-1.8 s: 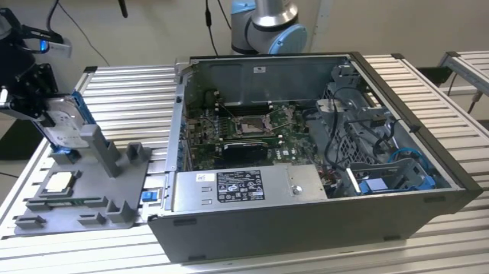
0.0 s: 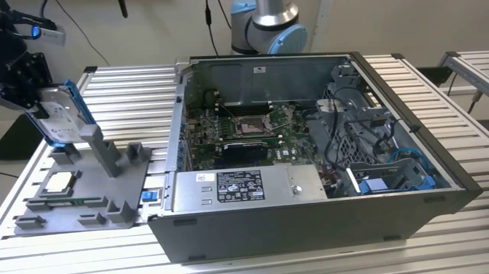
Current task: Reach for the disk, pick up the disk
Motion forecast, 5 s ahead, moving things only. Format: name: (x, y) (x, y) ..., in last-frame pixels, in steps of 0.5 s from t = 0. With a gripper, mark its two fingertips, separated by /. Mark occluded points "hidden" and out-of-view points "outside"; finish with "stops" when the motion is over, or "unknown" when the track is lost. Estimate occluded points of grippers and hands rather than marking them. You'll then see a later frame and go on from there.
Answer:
hard disk in blue caddy: (62, 116) (60, 113) (58, 111) (57, 108) (55, 106) (53, 103) (50, 100) (48, 97) (45, 93) (44, 91) (41, 87)
gripper: (51, 118)/(51, 118) (49, 116)/(49, 116) (47, 114)/(47, 114) (46, 112)/(46, 112) (44, 109)/(44, 109) (42, 106)/(42, 106) (40, 104)/(40, 104) (37, 101)/(37, 101) (35, 97)/(35, 97) (33, 94)/(33, 94) (31, 91)/(31, 91)

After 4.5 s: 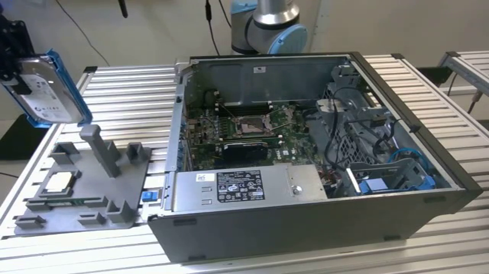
hard disk in blue caddy: (44, 91) (41, 87) (39, 84) (37, 80) (35, 77) (33, 74) (31, 71) (30, 68) (27, 65) (25, 61) (22, 57)
gripper: (33, 94)/(33, 94) (31, 91)/(31, 91) (28, 89)/(28, 89) (26, 85)/(26, 85) (24, 82)/(24, 82) (22, 80)/(22, 80) (20, 77)/(20, 77) (17, 74)/(17, 74) (14, 70)/(14, 70) (11, 66)/(11, 66) (8, 62)/(8, 62)

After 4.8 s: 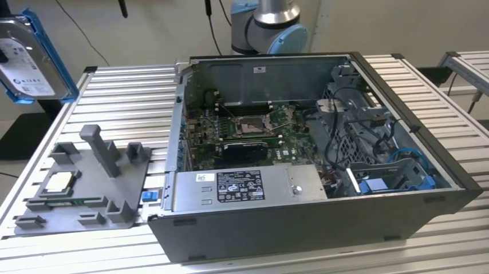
hard disk in blue caddy: (23, 59) (21, 55) (18, 52) (16, 48) (14, 44) (11, 40) (10, 37) (8, 34) (6, 31) (5, 28) (2, 24)
gripper: (9, 63)/(9, 63) (6, 60)/(6, 60) (3, 56)/(3, 56) (0, 52)/(0, 52) outside outside outside outside outside outside outside

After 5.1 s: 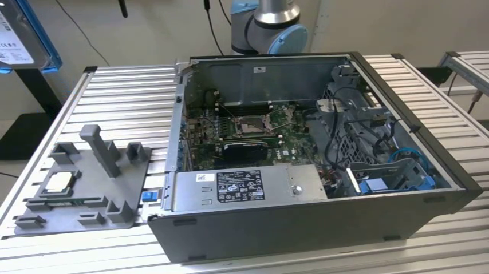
hard disk in blue caddy: (2, 23) (0, 20) (0, 18) (0, 18) (0, 18) (2, 18) (6, 18) (11, 17) (18, 17) (24, 17) (30, 16)
gripper: outside outside outside outside outside outside outside outside outside (3, 16)/(3, 16) (9, 16)/(9, 16)

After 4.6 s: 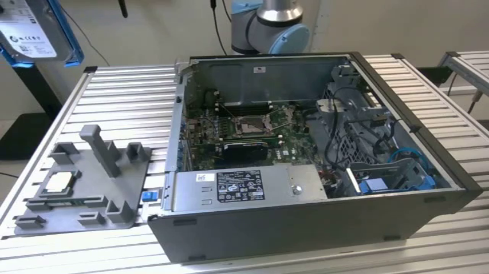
hard disk in blue caddy: (25, 17) (31, 16) (38, 16) (44, 16) (50, 16) (56, 15) (64, 15) (72, 14) (79, 14) (86, 14) (93, 14)
gripper: (4, 16)/(4, 16) (11, 16)/(11, 16) (17, 16)/(17, 16) (24, 16)/(24, 16) (32, 16)/(32, 16) (39, 15)/(39, 15) (47, 15)/(47, 15) (54, 15)/(54, 15) (62, 15)/(62, 15) (70, 15)/(70, 15) (77, 14)/(77, 14)

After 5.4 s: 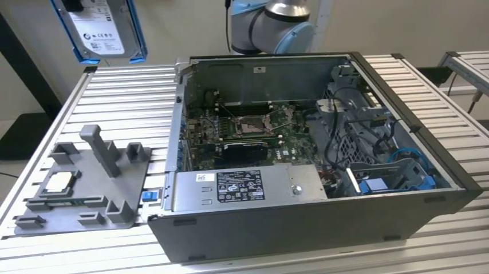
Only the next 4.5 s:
hard disk in blue caddy: (98, 14) (104, 13) (110, 13) (116, 13) (122, 12) (129, 12) (135, 12) (141, 12) (147, 11) (153, 11)
gripper: (83, 14)/(83, 14) (89, 14)/(89, 14) (96, 14)/(96, 14) (103, 14)/(103, 14) (109, 13)/(109, 13) (115, 13)/(115, 13) (122, 13)/(122, 13) (128, 13)/(128, 13) (134, 13)/(134, 13) (140, 13)/(140, 13)

